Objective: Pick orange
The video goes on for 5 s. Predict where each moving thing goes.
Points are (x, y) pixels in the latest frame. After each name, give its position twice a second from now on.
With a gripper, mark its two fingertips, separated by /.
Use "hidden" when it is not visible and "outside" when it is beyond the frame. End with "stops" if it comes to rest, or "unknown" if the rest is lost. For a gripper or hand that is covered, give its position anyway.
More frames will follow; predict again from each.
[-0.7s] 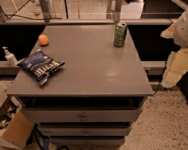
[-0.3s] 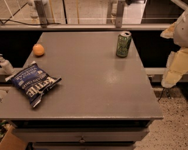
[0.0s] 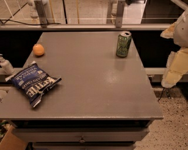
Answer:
robot gripper: (165, 86)/(161, 35) (140, 81)/(140, 36) (116, 77)/(119, 37) (95, 74)/(101, 39) (82, 70)/(91, 39) (71, 67)/(81, 39) (58, 64)/(70, 39) (58, 64)/(71, 39) (55, 62)/(68, 37) (50, 58)/(64, 35) (45, 56)/(59, 35)

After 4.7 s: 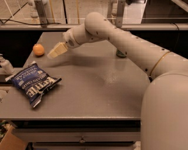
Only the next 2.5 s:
robot gripper: (49, 57)/(63, 34) (43, 56)/(57, 35) (38, 56)/(51, 36) (33, 54)/(44, 39) (32, 50)/(36, 44) (33, 49)/(38, 43)

